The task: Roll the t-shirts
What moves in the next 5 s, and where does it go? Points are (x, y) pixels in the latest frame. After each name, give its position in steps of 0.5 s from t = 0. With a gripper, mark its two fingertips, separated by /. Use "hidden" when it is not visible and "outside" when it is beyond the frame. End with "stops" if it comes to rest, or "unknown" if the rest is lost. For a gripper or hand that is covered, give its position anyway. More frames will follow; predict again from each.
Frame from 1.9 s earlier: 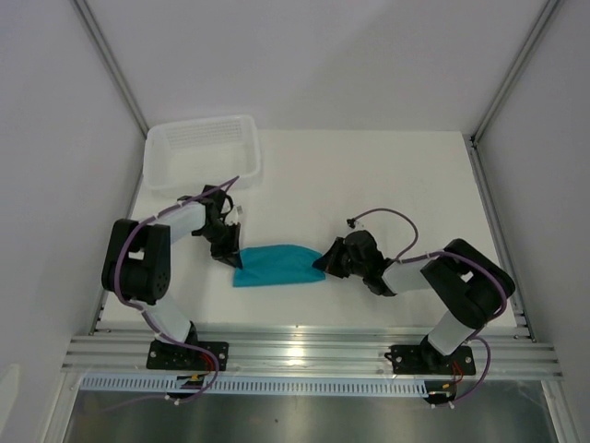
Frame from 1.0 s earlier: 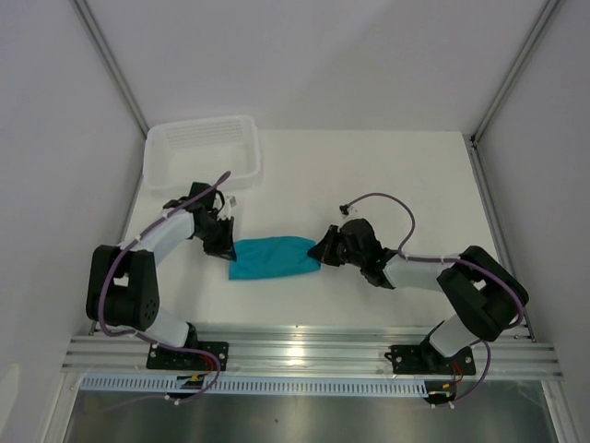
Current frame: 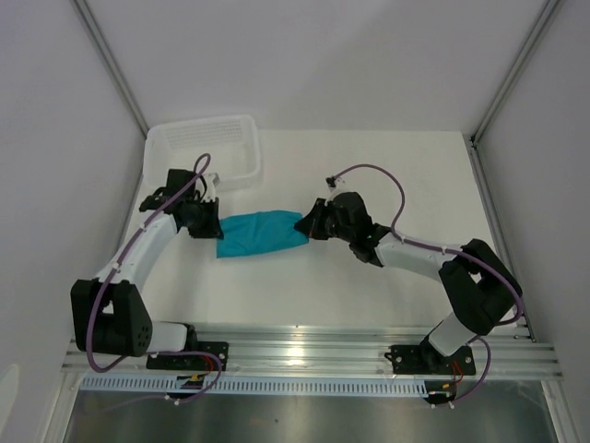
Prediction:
teal rolled t-shirt: (261, 233) (239, 203) (216, 175) (200, 159) (206, 164) (208, 177) (209, 185) (208, 186) (206, 195) (205, 202) (203, 200)
white plastic basket: (203, 153) (203, 153) (203, 153) (203, 153) (203, 154) (204, 162) (205, 172) (206, 174) (206, 180) (206, 186) (206, 186)
robot's left gripper: (222, 237)/(222, 237) (201, 204)/(201, 204) (183, 176)/(183, 176) (170, 159)/(170, 159) (174, 167)/(174, 167) (174, 182)/(174, 182) (172, 194)/(172, 194) (171, 191)/(171, 191) (171, 199)/(171, 199) stops
robot's right gripper: (296, 226)/(296, 226) (277, 186)/(277, 186) (242, 155)/(242, 155) (230, 154)/(230, 154) (236, 160)/(236, 160) (242, 171)/(242, 171) (241, 185)/(241, 185) (239, 180)/(239, 180) (240, 193)/(240, 193) (239, 199)/(239, 199) (240, 200)/(240, 200)

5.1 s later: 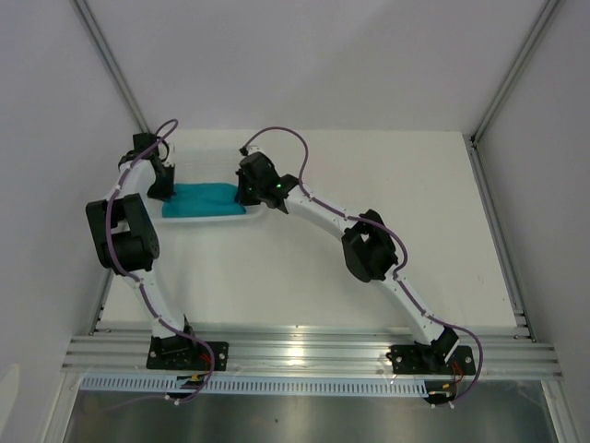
robot's left gripper: (168, 201)/(168, 201) (167, 202)/(167, 202) (162, 200)/(170, 200) (149, 180)/(166, 181) (215, 167)/(217, 168) (224, 183)/(226, 184) (230, 191)/(232, 193) (233, 194)/(237, 196) (223, 172)/(234, 177) (181, 172)/(189, 174) (180, 196)/(185, 197)
robot's right gripper: (240, 200)/(240, 200) (234, 203)/(245, 202) (236, 198)/(243, 198) (235, 190)/(240, 189) (248, 188)/(248, 188) (275, 190)/(275, 190) (300, 182)/(300, 182) (313, 180)/(313, 180) (321, 174)/(321, 174) (339, 179)/(339, 179) (340, 192)/(340, 192)

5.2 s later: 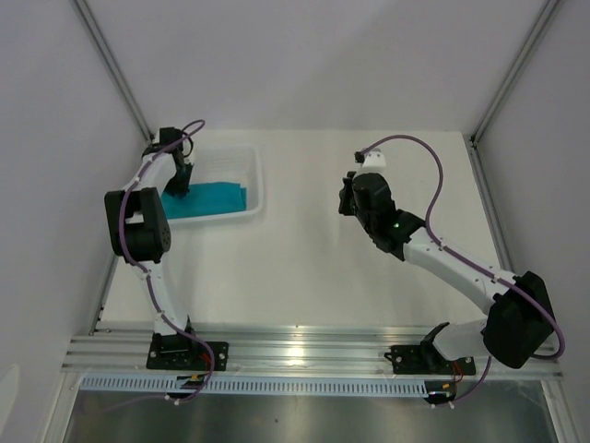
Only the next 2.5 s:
robot's left gripper: (176, 195)/(181, 197) (172, 188)/(177, 189) (168, 180)/(178, 182) (126, 176)/(142, 177) (101, 236)/(121, 233) (99, 241)/(120, 237)
robot's right gripper: (342, 192)/(342, 192) (341, 193)/(341, 193) (348, 190)/(348, 190) (392, 193)/(401, 194) (409, 214)/(443, 220) (407, 221)/(440, 229)

